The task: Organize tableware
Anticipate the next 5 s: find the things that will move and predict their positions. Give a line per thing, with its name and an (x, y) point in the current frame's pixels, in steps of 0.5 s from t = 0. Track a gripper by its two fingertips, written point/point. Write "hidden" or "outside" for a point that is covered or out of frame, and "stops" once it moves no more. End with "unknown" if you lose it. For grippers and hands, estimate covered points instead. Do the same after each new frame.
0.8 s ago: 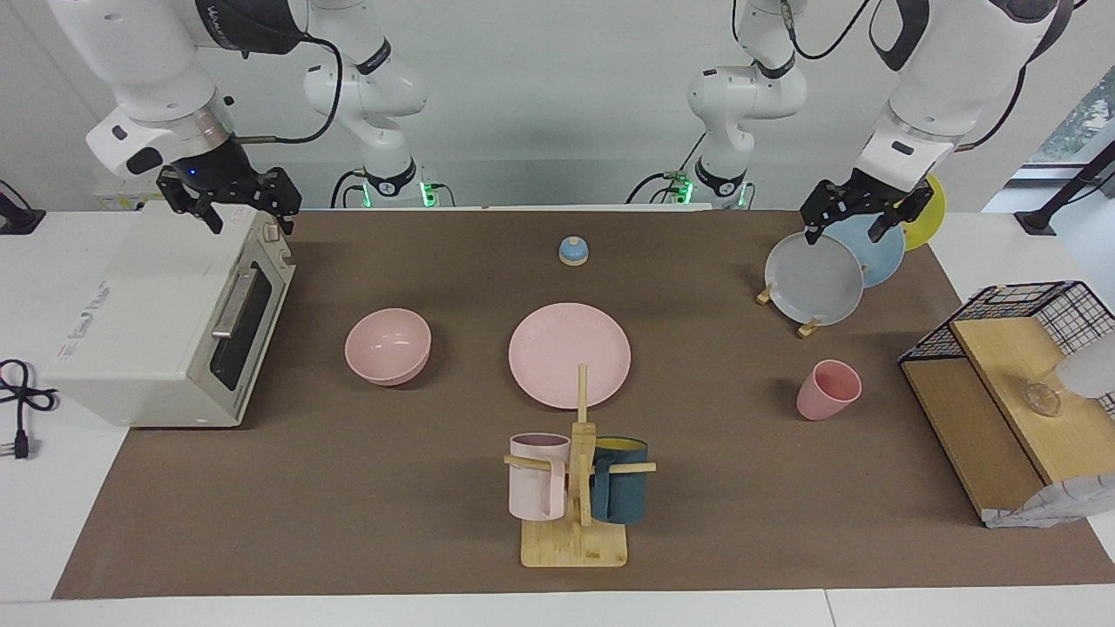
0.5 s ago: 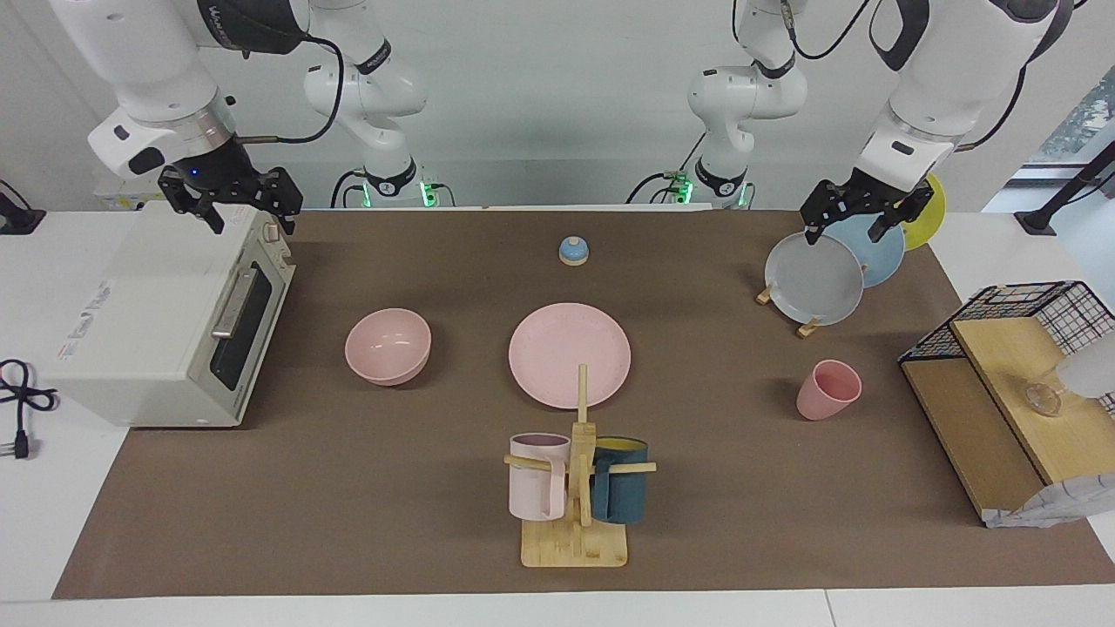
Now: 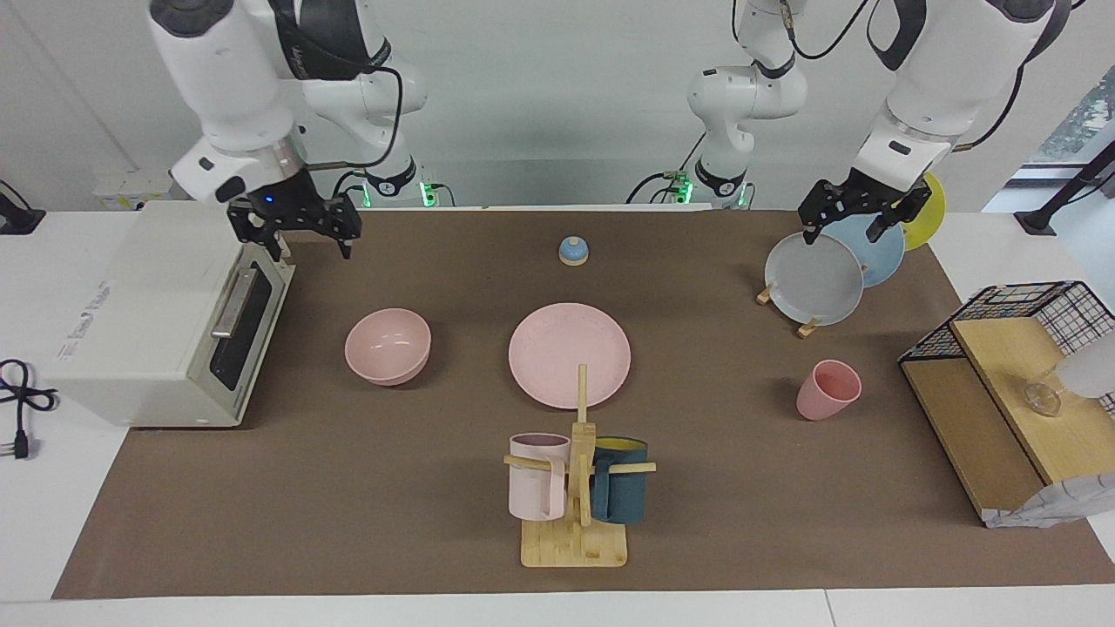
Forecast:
pink bowl: (387, 347) (387, 347) (389, 347) (393, 345) (425, 328) (510, 309) (569, 328) stops
pink cup without handle: (828, 388) (828, 388) (828, 388) (828, 388) (828, 388) (828, 388) (828, 388) (828, 388) (830, 388) (778, 349) (664, 306)
robot's left gripper: (812, 241)/(870, 238) (811, 241)/(869, 238) (810, 241)/(868, 239) (810, 241)/(869, 239) (813, 246)/(871, 244) (793, 362)/(845, 358) (793, 387)/(843, 382) (789, 388)/(829, 384) (804, 390)/(807, 390) (797, 348)/(800, 347) (607, 292)/(610, 291)
robot's right gripper: (280, 257)/(344, 255) (376, 332)/(429, 329) (409, 338)/(456, 335) (429, 343)/(438, 342) (472, 320)/(475, 320) (605, 325)/(607, 325) (606, 333)/(608, 333) (599, 336)/(611, 336) (488, 310)/(546, 314) (315, 236)/(380, 238) (279, 245)/(343, 245)

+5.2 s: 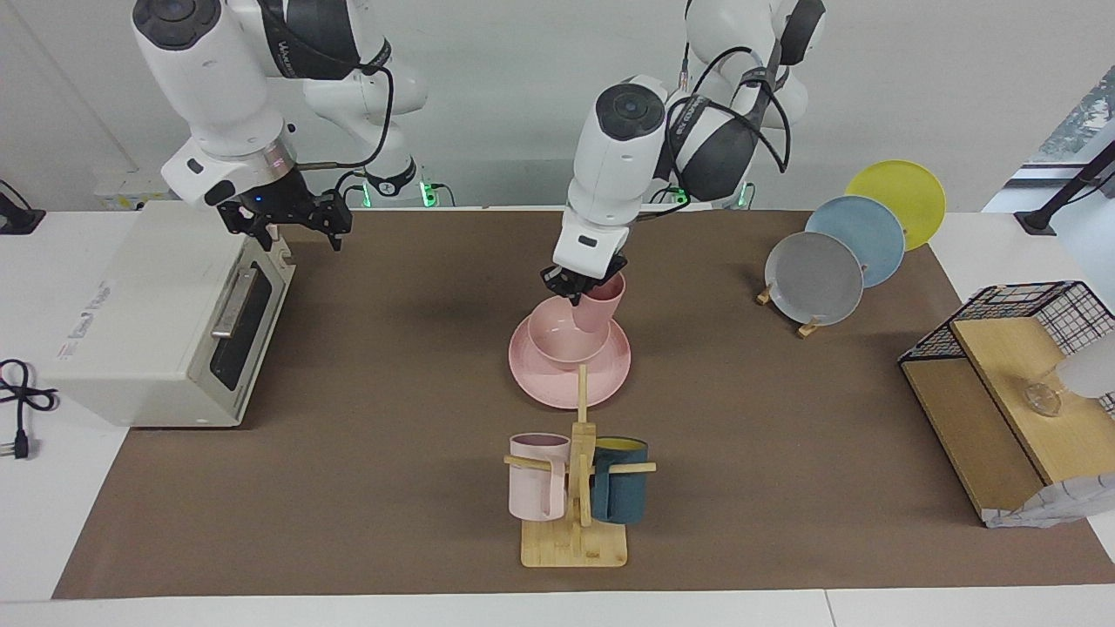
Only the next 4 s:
pink cup without handle: (598, 301) (588, 322) (577, 326) (568, 326) stops
robot's left gripper: (572, 312)/(575, 312) (558, 329)/(560, 328) (552, 335)/(554, 334) (545, 339)/(571, 328) (661, 284)/(711, 266) (808, 238)/(861, 231) (810, 245)/(866, 241) (836, 242)/(892, 237) (836, 242)/(892, 238)
robot's right gripper: (270, 246)/(334, 246) (267, 237)/(331, 236) (248, 234)/(312, 231) stops

